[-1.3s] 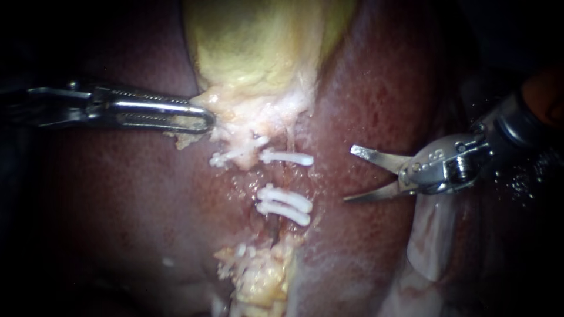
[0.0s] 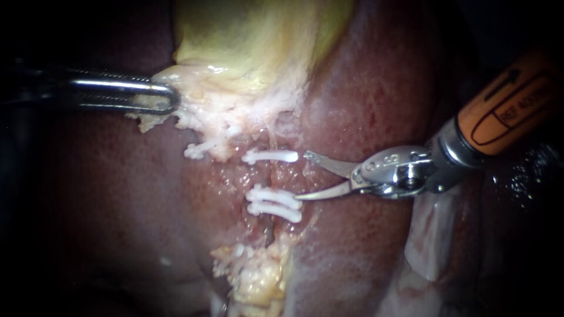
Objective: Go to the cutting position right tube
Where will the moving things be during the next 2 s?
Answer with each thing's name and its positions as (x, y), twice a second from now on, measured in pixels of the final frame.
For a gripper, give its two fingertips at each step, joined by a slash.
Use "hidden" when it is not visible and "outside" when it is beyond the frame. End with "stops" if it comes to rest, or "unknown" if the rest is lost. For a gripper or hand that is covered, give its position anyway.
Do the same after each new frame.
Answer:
right gripper: (305, 154)/(295, 197) (285, 165)/(276, 202) (267, 170)/(261, 211) (246, 177)/(246, 218) (224, 183)/(231, 224)

